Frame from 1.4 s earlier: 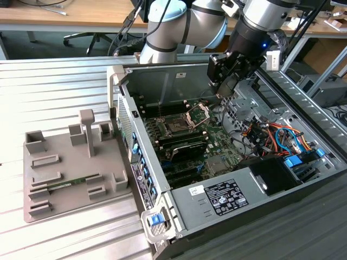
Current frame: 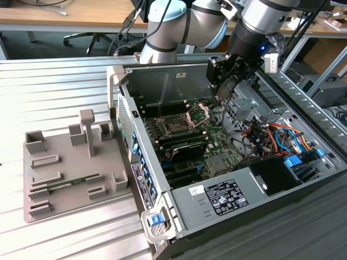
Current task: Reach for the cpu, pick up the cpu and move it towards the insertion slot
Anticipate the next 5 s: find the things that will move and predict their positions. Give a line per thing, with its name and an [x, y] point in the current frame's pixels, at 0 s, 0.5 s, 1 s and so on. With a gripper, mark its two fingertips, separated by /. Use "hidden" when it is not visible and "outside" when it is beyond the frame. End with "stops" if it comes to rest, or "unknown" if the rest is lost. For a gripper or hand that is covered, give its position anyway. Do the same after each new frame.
small square cpu: [222, 97] [221, 98] [221, 98] [221, 99] [221, 99] [220, 100] [219, 101] [217, 101] [215, 100] [213, 99] [211, 98]
gripper: [228, 91]/[213, 93] [227, 91]/[213, 94] [227, 92]/[213, 94] [227, 92]/[212, 95] [226, 93]/[212, 95] [226, 94]/[212, 96] [226, 94]/[211, 97] [223, 95]/[208, 98] [220, 95]/[205, 98] [219, 94]/[204, 97] [217, 92]/[203, 94]

